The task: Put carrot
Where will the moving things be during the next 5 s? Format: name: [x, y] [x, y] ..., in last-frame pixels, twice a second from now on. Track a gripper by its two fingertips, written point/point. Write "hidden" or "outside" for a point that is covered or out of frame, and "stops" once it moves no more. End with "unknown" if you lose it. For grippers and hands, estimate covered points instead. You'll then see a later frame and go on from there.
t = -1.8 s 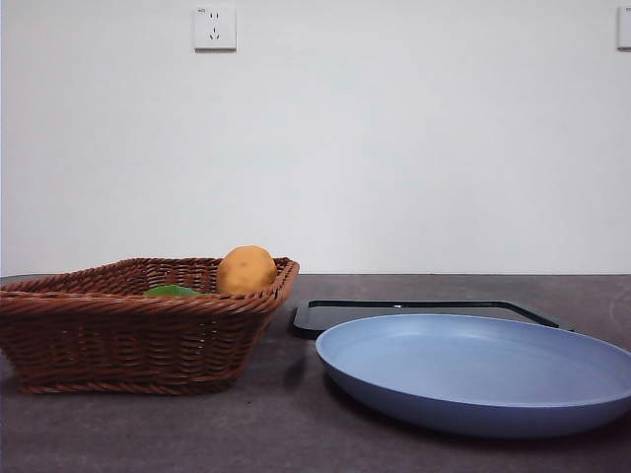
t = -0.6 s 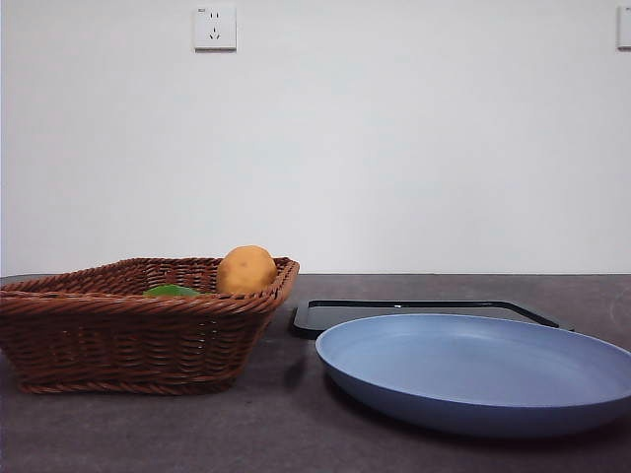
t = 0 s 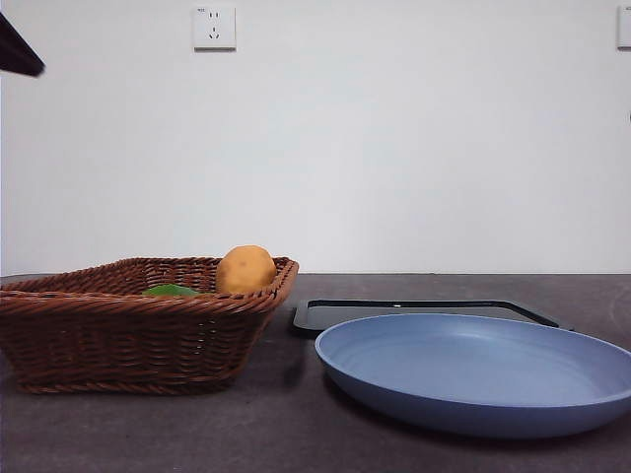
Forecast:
blue plate: [478, 373] [478, 373] [478, 373] [481, 313] [484, 282] [485, 282] [470, 269] [452, 262] [448, 268] [435, 259] [418, 278]
carrot with green leaves: [153, 317] [153, 317] [153, 317] [153, 317] [149, 310] [133, 311] [210, 158] [339, 133] [394, 218] [391, 229] [390, 268]
left gripper: [43, 70]/[0, 103] [78, 82]/[45, 123] [79, 81]/[45, 123] [128, 130]/[79, 167] [161, 236]/[97, 265] [154, 308]/[101, 318] [228, 158]/[186, 161] [370, 129]/[321, 135] [429, 197]/[372, 211] [313, 19]/[260, 46] outside
right gripper: outside outside [589, 360]/[629, 376] [603, 305]/[627, 318] [615, 274]/[629, 286] [617, 272]/[629, 284] [599, 266]/[613, 277] [581, 260]/[594, 271] [580, 263]/[594, 273] [554, 246]/[568, 254] [502, 269]/[512, 274]

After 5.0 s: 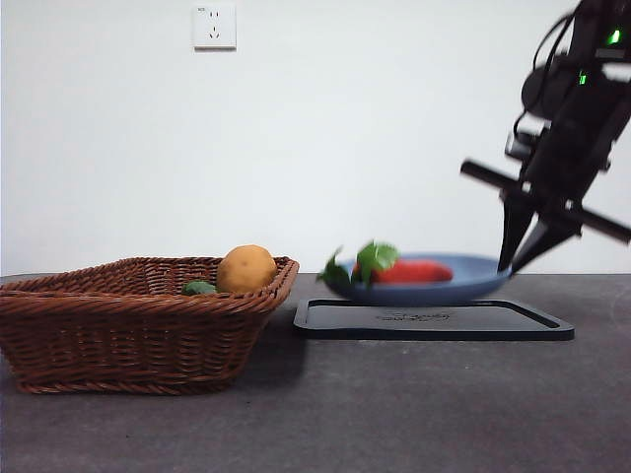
blue plate: [417, 279] [416, 303] stops
carrot with green leaves: [390, 270] [386, 289] stops
left gripper: outside outside [146, 19]/[133, 17] [75, 91]/[68, 94] outside outside outside outside outside outside outside
right gripper: [500, 270]/[510, 275] [485, 292]/[519, 304] [529, 222]/[544, 226] [524, 90]/[530, 92] [568, 87]/[571, 93] [573, 85]/[577, 92] [573, 86]/[576, 93] [572, 86]/[575, 93] [573, 86]/[576, 93] [573, 86]/[577, 93] outside

